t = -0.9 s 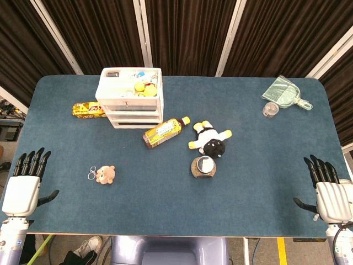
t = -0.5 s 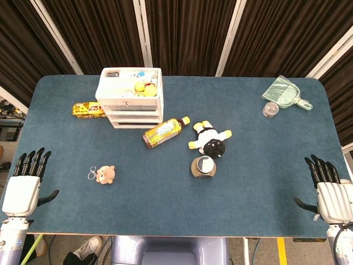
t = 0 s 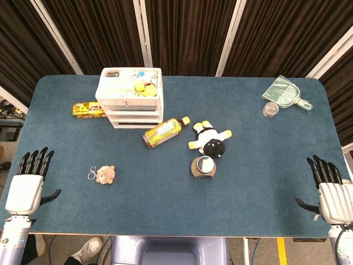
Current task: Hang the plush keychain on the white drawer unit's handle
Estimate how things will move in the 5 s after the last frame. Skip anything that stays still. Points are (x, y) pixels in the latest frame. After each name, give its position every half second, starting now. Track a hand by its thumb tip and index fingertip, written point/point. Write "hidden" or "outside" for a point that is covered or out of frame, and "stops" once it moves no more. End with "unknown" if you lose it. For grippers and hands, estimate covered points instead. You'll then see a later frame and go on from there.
pink plush keychain: (104, 174) (104, 174) (104, 174) (104, 174) (104, 174) (104, 174) (106, 171) (116, 155) (126, 141) (127, 133) (129, 126)
left robot hand: (60, 190)/(54, 151) (70, 184)/(70, 155) (81, 180)/(81, 163) (88, 176)/(88, 168) (91, 174)/(92, 169) (94, 173)/(94, 170) (98, 169)/(97, 167) (112, 146)/(110, 146) (126, 127)/(122, 127) (135, 115)/(129, 114) (136, 109)/(129, 109)

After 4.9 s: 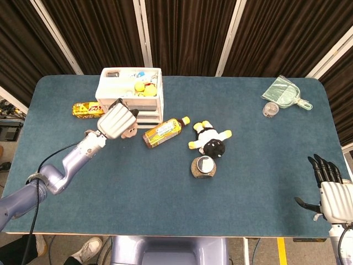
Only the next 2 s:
pink plush keychain: (129, 128) (130, 121) stops
left robot hand: (136, 110)/(130, 109) (135, 107)/(128, 106) (133, 105)/(126, 105) (135, 102)/(124, 104) (145, 97)/(121, 102)

